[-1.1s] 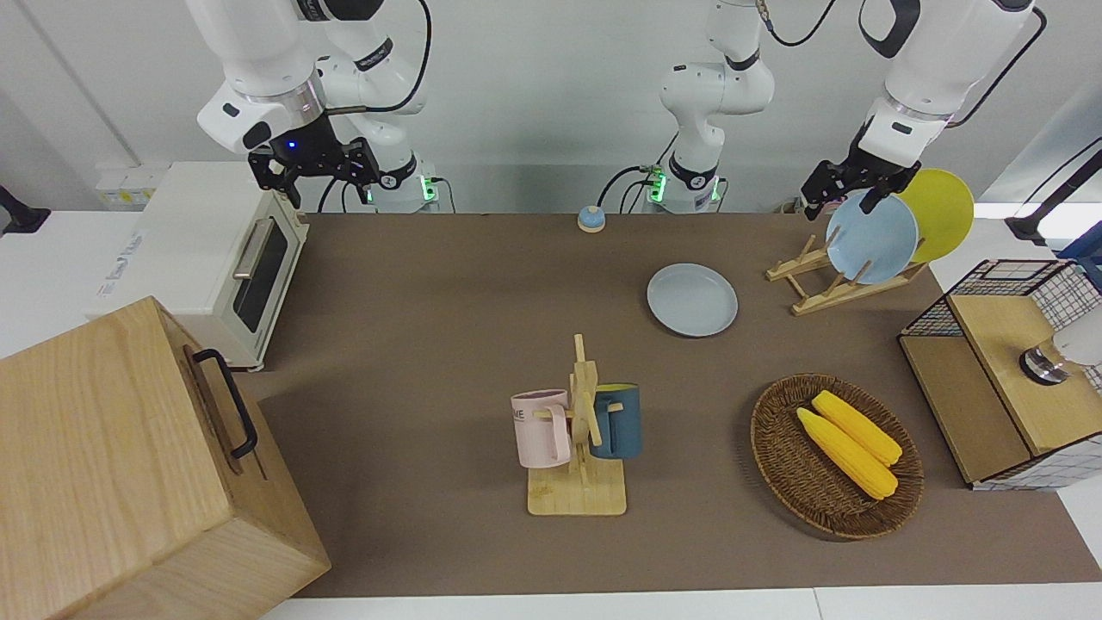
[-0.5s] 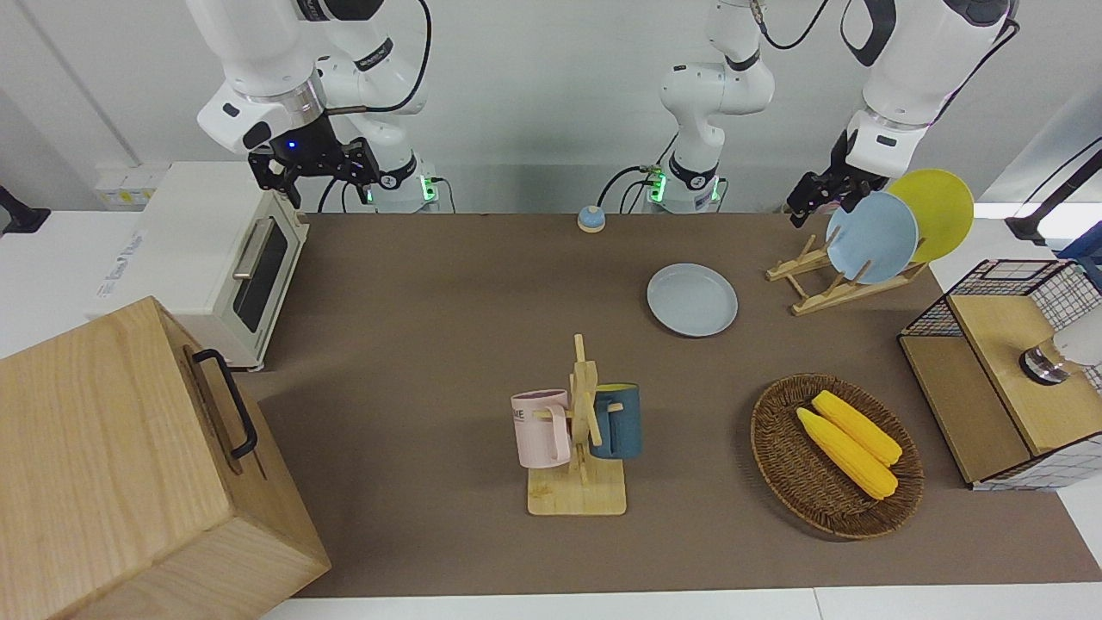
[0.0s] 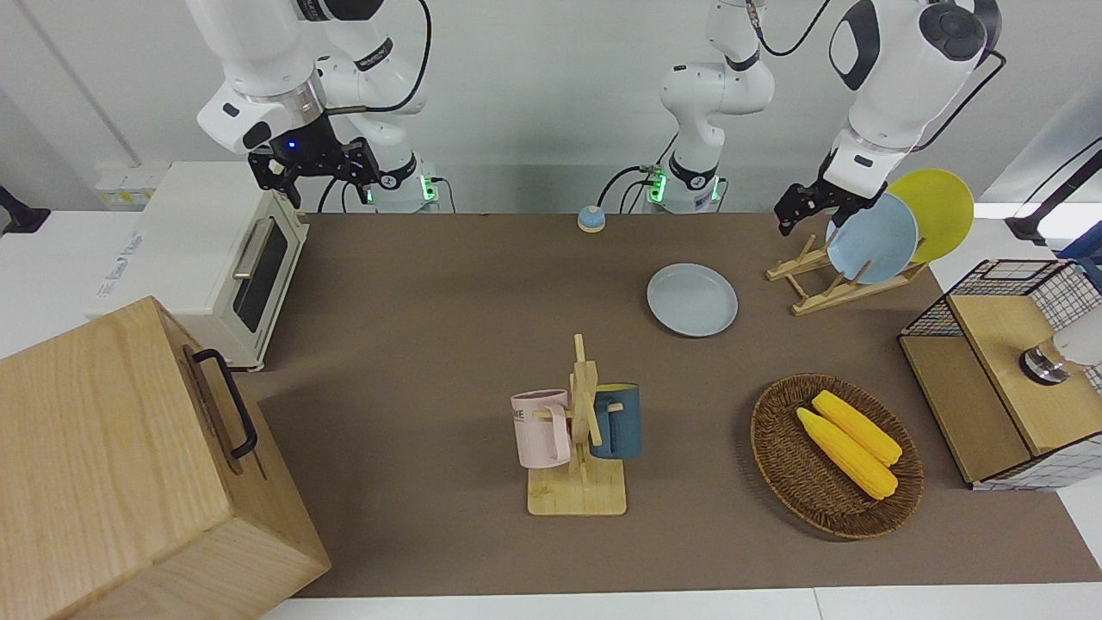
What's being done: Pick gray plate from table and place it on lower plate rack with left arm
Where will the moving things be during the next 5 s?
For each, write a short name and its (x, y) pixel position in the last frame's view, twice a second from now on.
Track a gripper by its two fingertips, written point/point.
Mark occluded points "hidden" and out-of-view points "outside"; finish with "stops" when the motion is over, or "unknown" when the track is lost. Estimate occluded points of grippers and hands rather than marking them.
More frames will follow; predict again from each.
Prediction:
gray plate: (692, 300) (692, 300) (692, 300) (692, 300) (692, 300) (695, 303) (697, 306) (739, 297) (798, 257) (828, 227) (844, 234)
robot's left gripper: (784, 233)/(833, 224) (759, 268)/(805, 262) (739, 284)/(782, 280) (720, 294)/(761, 291) (715, 299)/(744, 297) (727, 299)/(729, 298) (736, 299)/(737, 299) (782, 280)/(784, 279) (843, 232)/(845, 231) (872, 193)/(874, 192) (890, 195)/(891, 194)

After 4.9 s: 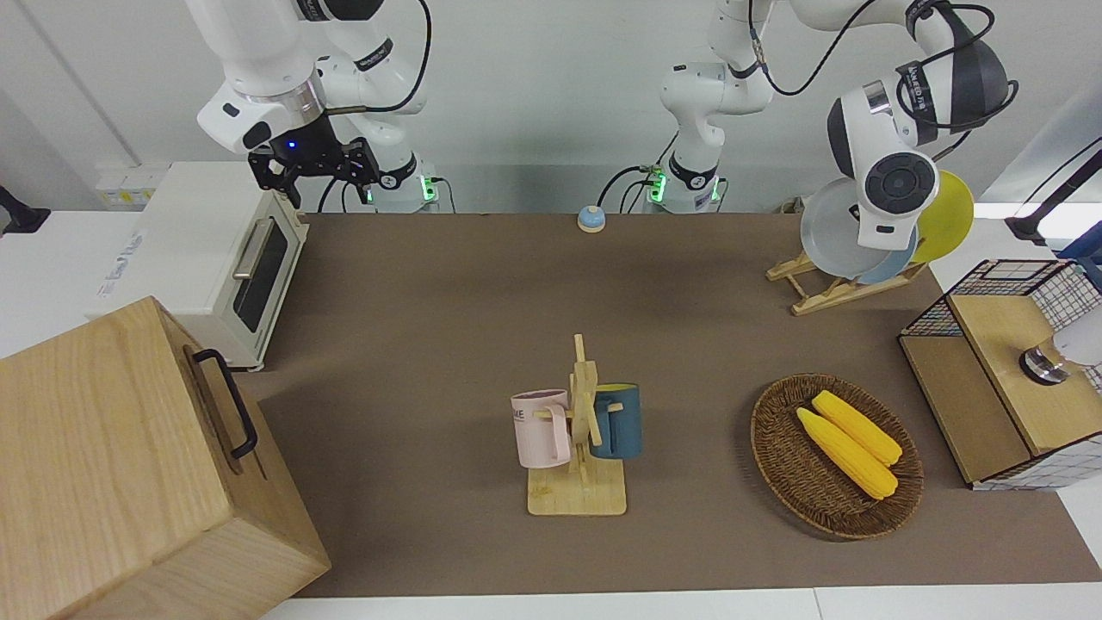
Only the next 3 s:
gray plate: (847, 229) (836, 246) (823, 257) stops
robot's left gripper: (888, 191)/(889, 190) (872, 212)/(873, 211) (856, 224)/(857, 222) (836, 237)/(860, 219) (806, 249)/(847, 218) (796, 237)/(840, 205) (815, 194)/(868, 177)

